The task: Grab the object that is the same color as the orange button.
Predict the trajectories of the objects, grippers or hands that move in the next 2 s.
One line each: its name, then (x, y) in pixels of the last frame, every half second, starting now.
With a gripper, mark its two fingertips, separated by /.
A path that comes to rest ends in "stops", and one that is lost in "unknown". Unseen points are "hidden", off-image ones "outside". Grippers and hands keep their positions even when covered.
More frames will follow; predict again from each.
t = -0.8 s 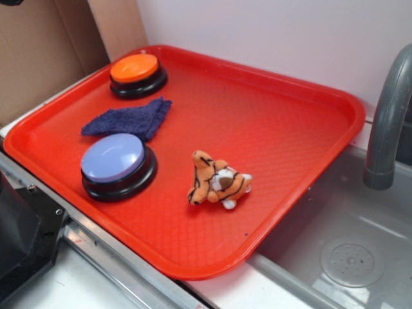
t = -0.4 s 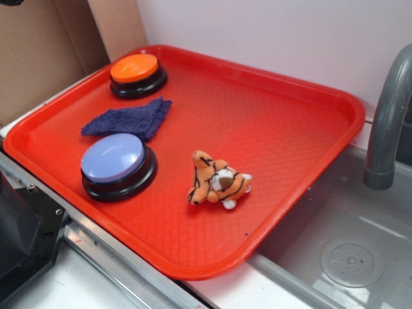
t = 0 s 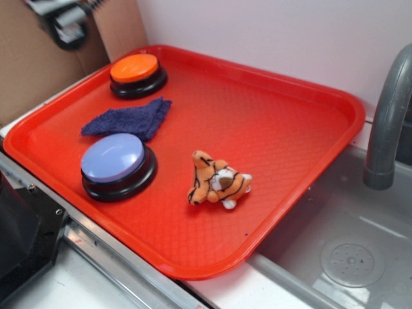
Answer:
orange plush tiger: (217, 181) (217, 181) (218, 180) (220, 183) (202, 182)
black robot gripper: (73, 47)/(86, 5) (156, 134)/(170, 86) (212, 200)/(225, 148) (210, 215)/(222, 168) (192, 214)/(203, 173)

